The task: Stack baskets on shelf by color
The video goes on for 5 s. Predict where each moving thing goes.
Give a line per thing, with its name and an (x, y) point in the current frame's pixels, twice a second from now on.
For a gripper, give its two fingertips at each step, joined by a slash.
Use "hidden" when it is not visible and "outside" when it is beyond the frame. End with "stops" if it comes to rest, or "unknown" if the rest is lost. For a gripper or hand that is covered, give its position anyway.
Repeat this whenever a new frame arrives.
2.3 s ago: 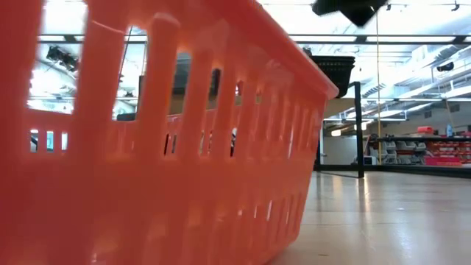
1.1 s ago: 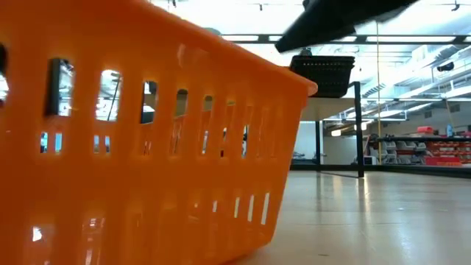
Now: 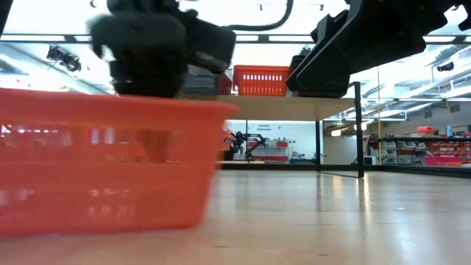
red plastic basket: (96, 160) (167, 160) (163, 158) (163, 158) (162, 158) (183, 129) (219, 83) (255, 36) (263, 12) (255, 42) (257, 57)
robot's left gripper: (164, 174)/(164, 174) (188, 156)/(189, 158) (209, 108)/(214, 104) (170, 95)/(168, 74) (163, 176)/(158, 188) (165, 160)/(165, 161) (234, 23)/(234, 22) (253, 46)/(253, 46) (259, 10)/(259, 10) (252, 48)/(252, 48) (251, 63)/(251, 63)
robot's right gripper: (300, 85)/(290, 88) (301, 85)/(291, 88) (304, 88)/(294, 91) (304, 87)/(294, 91) (305, 81)/(295, 87) (309, 80)/(298, 86) (318, 75)/(305, 83) stops

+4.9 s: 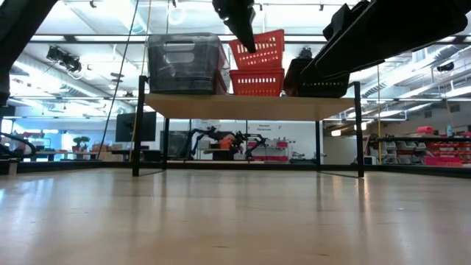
red plastic basket: (258, 54) (255, 66) (256, 59) (261, 66) (262, 72) stops
robot's left gripper: (253, 59)/(253, 59) (250, 71)/(250, 71) (253, 66)/(253, 66) (261, 63)/(262, 62) (263, 44)/(265, 42) outside outside outside outside outside outside
robot's right gripper: (319, 74)/(305, 82) (319, 74)/(306, 82) (319, 74)/(305, 81) (319, 74)/(305, 82) (319, 74)/(306, 82) (320, 74)/(306, 82) (324, 70)/(309, 80) (321, 62)/(306, 73) (324, 58)/(306, 70) (324, 58)/(306, 70) (326, 54)/(308, 67)

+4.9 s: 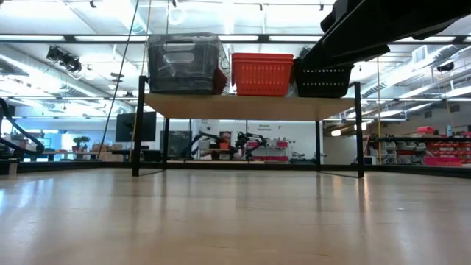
translucent gray bin: hidden (22, 96) (70, 11) (153, 5) (174, 3) hidden (214, 1) (201, 8) (185, 20) (183, 29) (184, 31)
robot's left gripper: outside outside outside outside outside outside outside outside (173, 23)/(172, 23) (170, 37)/(169, 37) (173, 37)/(171, 36)
robot's right gripper: (326, 55)/(308, 67) (326, 54)/(307, 67) (326, 54)/(307, 67) (326, 53)/(308, 67) (331, 51)/(312, 66) (330, 50)/(312, 66) (339, 46)/(318, 63) (350, 41)/(327, 61) (345, 39)/(324, 59) stops

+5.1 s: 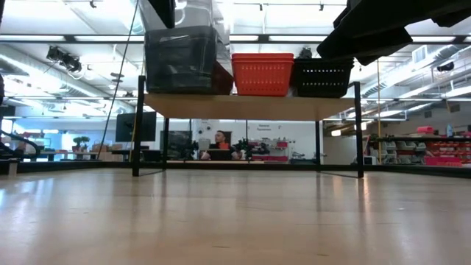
translucent gray bin: (184, 31) (187, 46) (187, 45) (186, 45) (185, 46) (179, 48) stops
robot's left gripper: (173, 37)/(172, 35) (173, 37)/(171, 35) (178, 32)/(176, 28) (175, 38)/(176, 33) (176, 37)/(176, 35) (175, 36)/(176, 35) (177, 39)/(177, 36) (175, 39)/(176, 37) (177, 4)/outside outside outside
robot's right gripper: (344, 37)/(323, 57) (344, 37)/(323, 57) (345, 37)/(323, 57) (345, 36)/(323, 57) (345, 36)/(323, 57) (345, 36)/(323, 57) (345, 36)/(323, 57) (345, 36)/(323, 57) (329, 42)/(311, 60) (244, 7)/(244, 15) outside

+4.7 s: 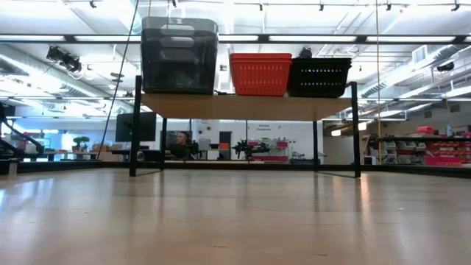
robot's right gripper: outside (259, 9)/(260, 11) (259, 31)/(261, 34) (258, 43)/(257, 45) (259, 65)/(258, 66) (256, 64)/(256, 65) (254, 64)/(254, 64) (250, 62)/(249, 63) (251, 63)/(251, 64) (251, 64)/(251, 64) (256, 45)/(256, 48)

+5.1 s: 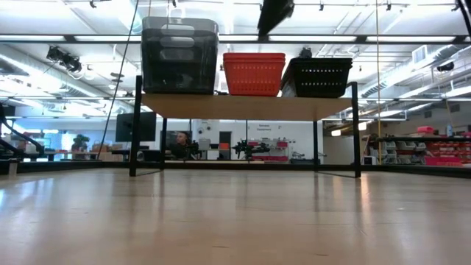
robot's left gripper: outside outside outside outside outside (96, 16)/(96, 16) (112, 47)/(112, 47) (117, 68)/(115, 66) stops
robot's right gripper: (260, 32)/(260, 38) outside outside (358, 2)/(358, 2) (364, 26)/(363, 26) (365, 50)/(365, 50) (362, 69)/(361, 70) (361, 84)/(360, 84) (360, 79)/(359, 79) stops

